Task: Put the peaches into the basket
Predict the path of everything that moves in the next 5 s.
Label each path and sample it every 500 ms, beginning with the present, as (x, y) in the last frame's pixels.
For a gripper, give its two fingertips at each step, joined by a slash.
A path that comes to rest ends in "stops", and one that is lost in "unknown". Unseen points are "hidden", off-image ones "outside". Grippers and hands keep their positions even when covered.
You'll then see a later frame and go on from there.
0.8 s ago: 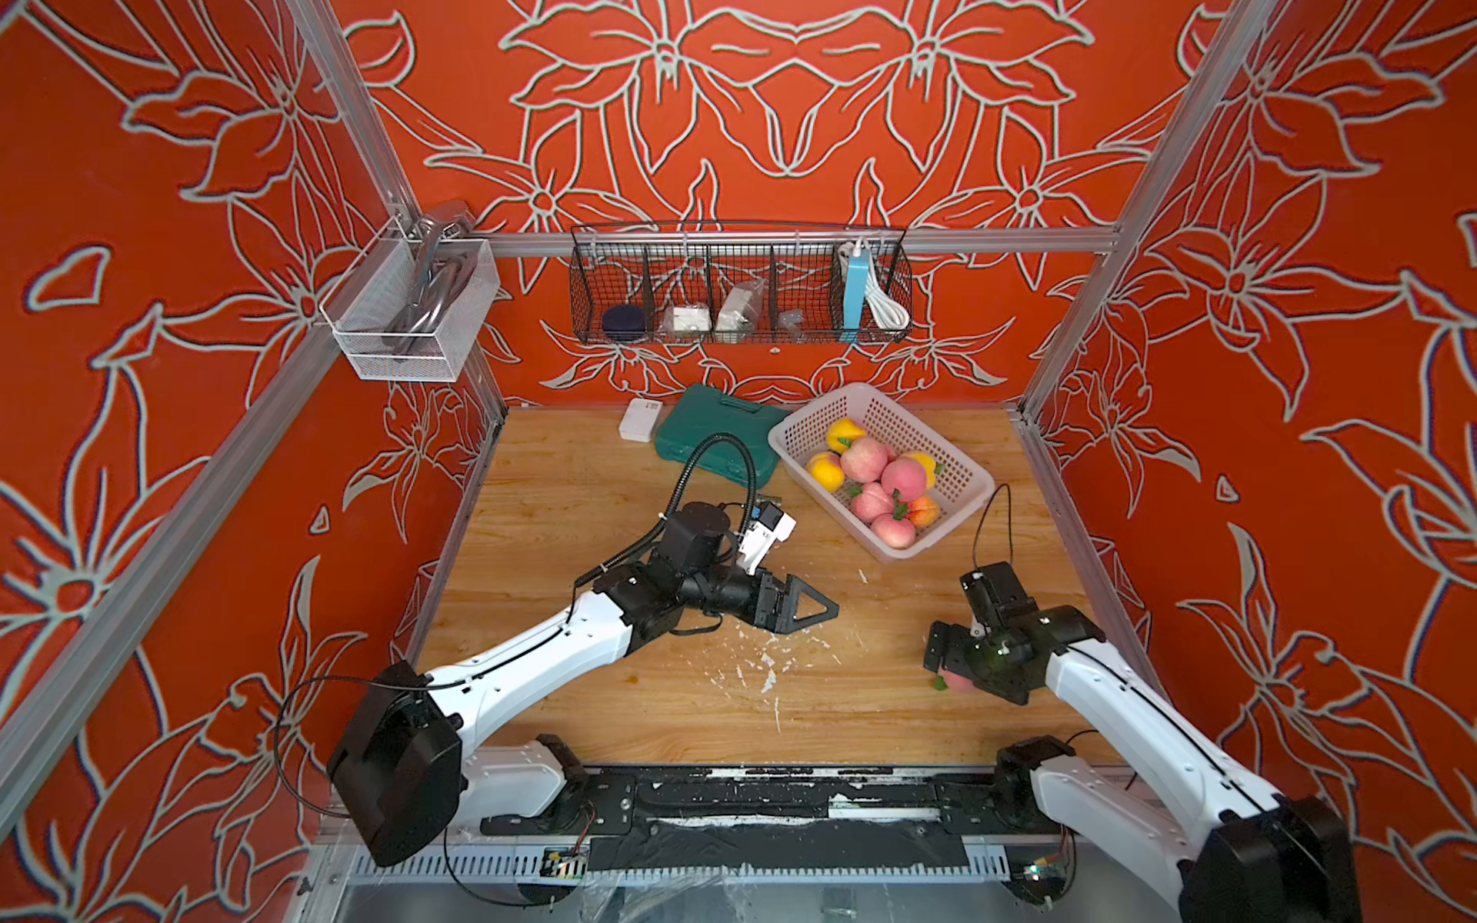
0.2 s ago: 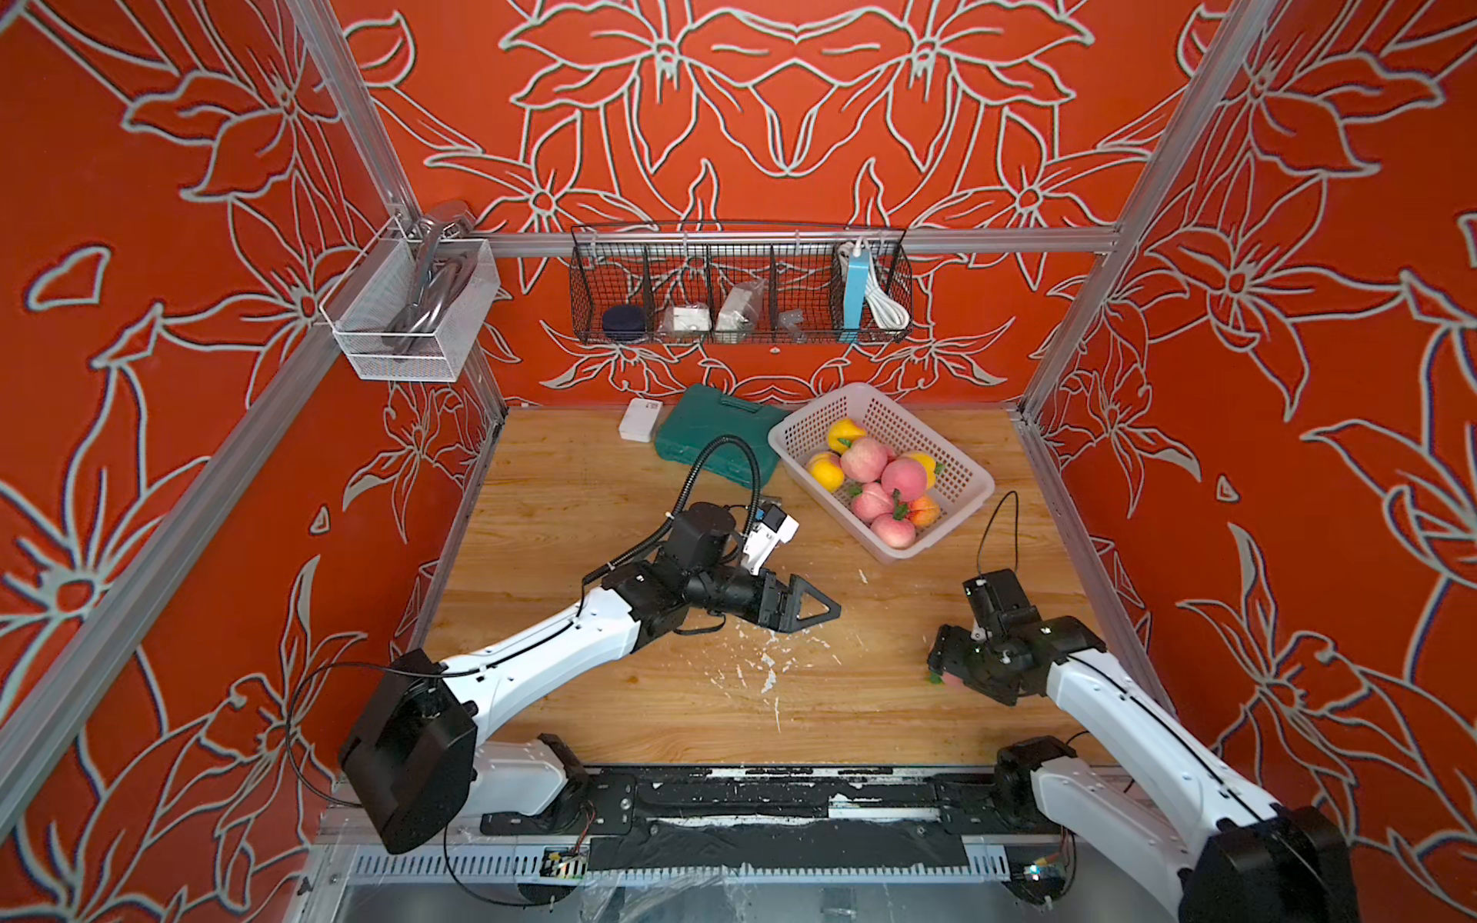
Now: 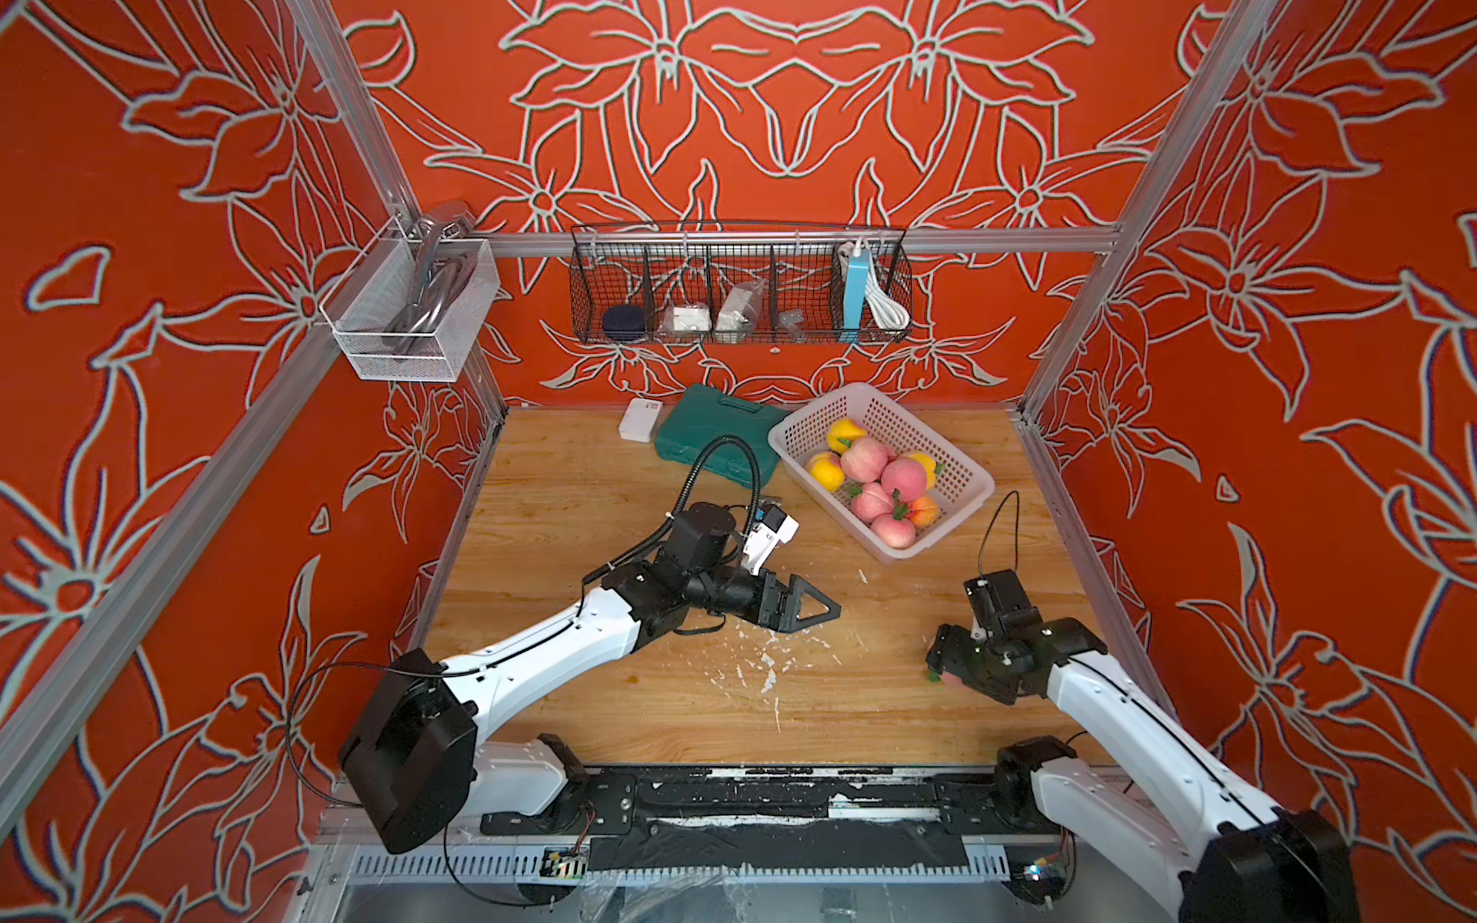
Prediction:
pink peach: (958, 674) hidden hidden (939, 498) hidden hidden hidden hidden hidden hidden (951, 482)
left gripper: (840, 607)/(835, 616) (845, 599)/(840, 608) (847, 587)/(842, 597) (847, 572)/(842, 581) (847, 561)/(842, 570) (854, 554)/(849, 563) (863, 540)/(859, 549) stops
right gripper: (942, 637)/(930, 669) (938, 609)/(927, 642) (928, 545)/(921, 578) (926, 492)/(919, 524) (937, 466)/(932, 496) stops

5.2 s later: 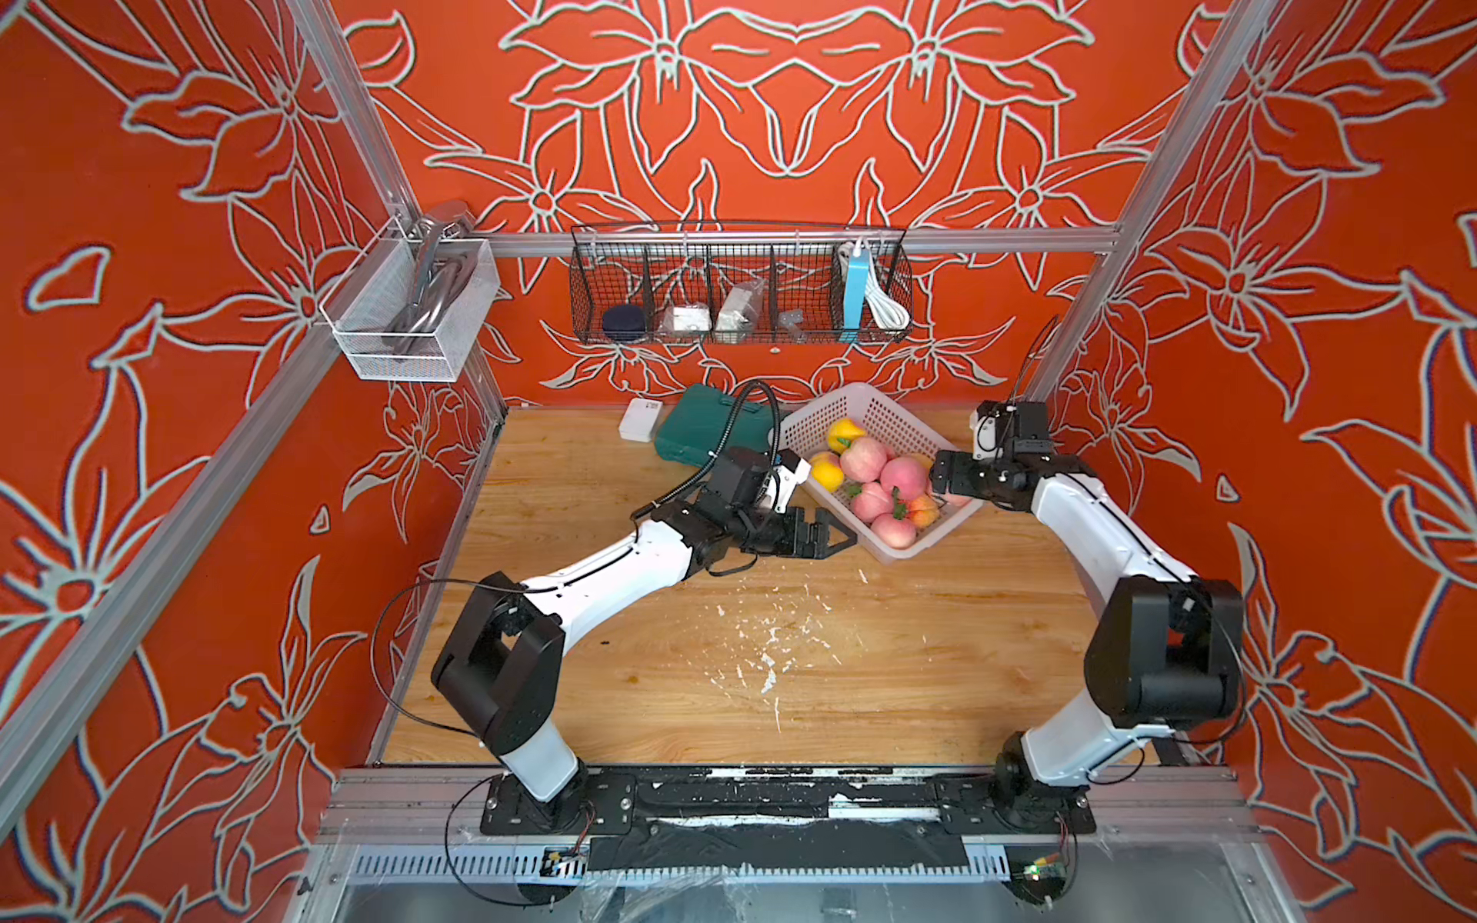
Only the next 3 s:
left gripper: (856, 535)/(852, 545) (722, 501)/(713, 528) (670, 527)/(669, 563) (650, 532)/(651, 570) (648, 531)/(648, 568) (643, 536)/(643, 573) (638, 541)/(638, 578)
right gripper: (937, 455)/(932, 489) (960, 494)/(955, 528) (944, 535)/(944, 575) (940, 549)/(941, 587) (941, 545)/(941, 582) stops

